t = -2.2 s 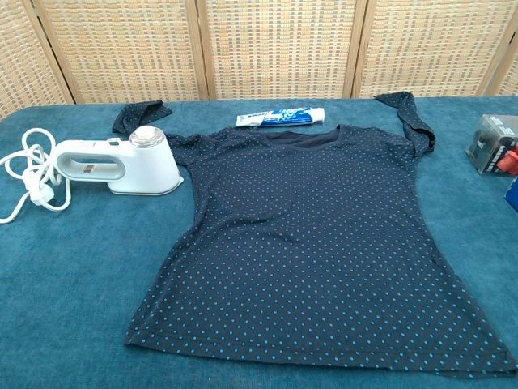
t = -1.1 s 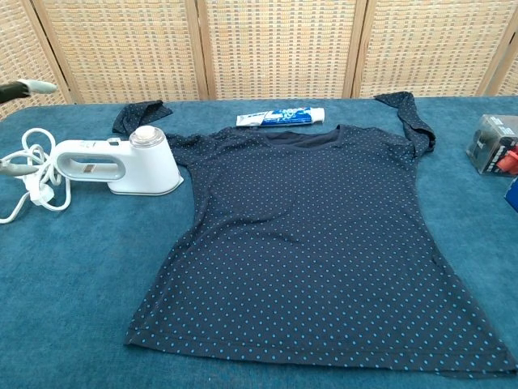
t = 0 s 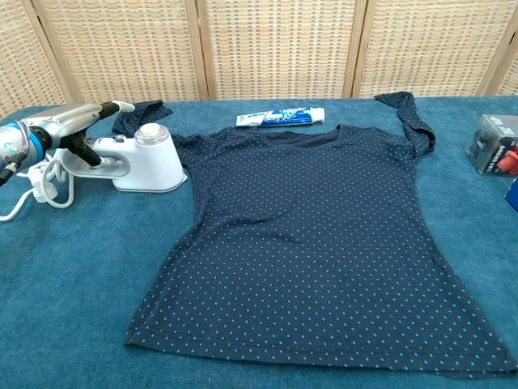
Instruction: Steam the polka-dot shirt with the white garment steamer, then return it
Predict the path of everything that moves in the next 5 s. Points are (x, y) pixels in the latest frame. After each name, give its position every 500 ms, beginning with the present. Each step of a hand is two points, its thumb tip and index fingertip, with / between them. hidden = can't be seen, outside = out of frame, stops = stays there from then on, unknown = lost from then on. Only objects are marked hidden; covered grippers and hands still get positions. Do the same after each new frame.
white garment steamer: (130, 161) (131, 160) (127, 159) (115, 148) (126, 121) (183, 120) (225, 150) (247, 165) (264, 173) (275, 185) (281, 202)
five-fingered robot hand: (116, 160)/(134, 108) (117, 160)/(136, 109) (112, 158)/(126, 119) (101, 147)/(108, 126) (114, 120)/(122, 99) (172, 119)/(180, 96) (215, 148)/(222, 124) (237, 165)/(242, 141) (253, 174)/(260, 152) (261, 188)/(268, 164) (264, 201)/(276, 177)

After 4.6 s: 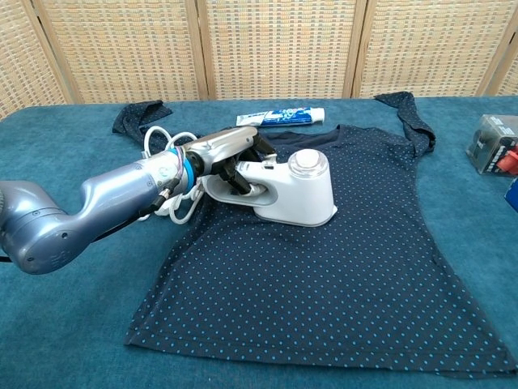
white garment steamer: (277, 187) (283, 208) (286, 230) (281, 258) (277, 278) (270, 277) (256, 241) (248, 229) (271, 270) (278, 285) (234, 253)
five-fingered robot hand: (262, 190)/(270, 166) (265, 205)/(278, 182) (264, 222)/(283, 199) (255, 246)/(279, 222) (248, 267)/(274, 241) (241, 264)/(269, 239) (232, 231)/(254, 207) (226, 221)/(246, 197) (244, 257)/(269, 233) (250, 270)/(277, 246) (207, 242)/(234, 218)

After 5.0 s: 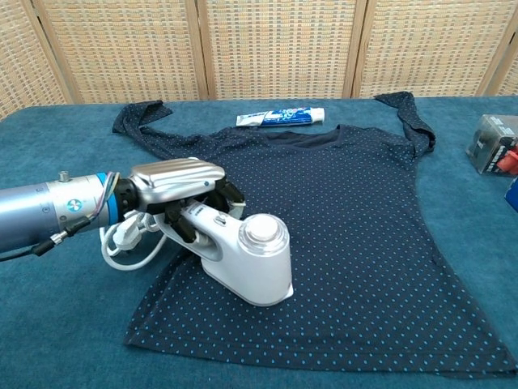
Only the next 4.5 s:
white garment steamer: (234, 253) (232, 256) (244, 265) (244, 264) (199, 210) (131, 129) (95, 124) (104, 146) (112, 156) (112, 156)
five-fingered robot hand: (207, 241)/(234, 218) (206, 245)/(231, 221) (217, 253)/(243, 229) (218, 252)/(243, 227) (176, 200)/(198, 175) (111, 127)/(122, 101) (80, 126)/(85, 102) (94, 150)/(99, 106) (98, 154)/(104, 83) (88, 144)/(95, 64)

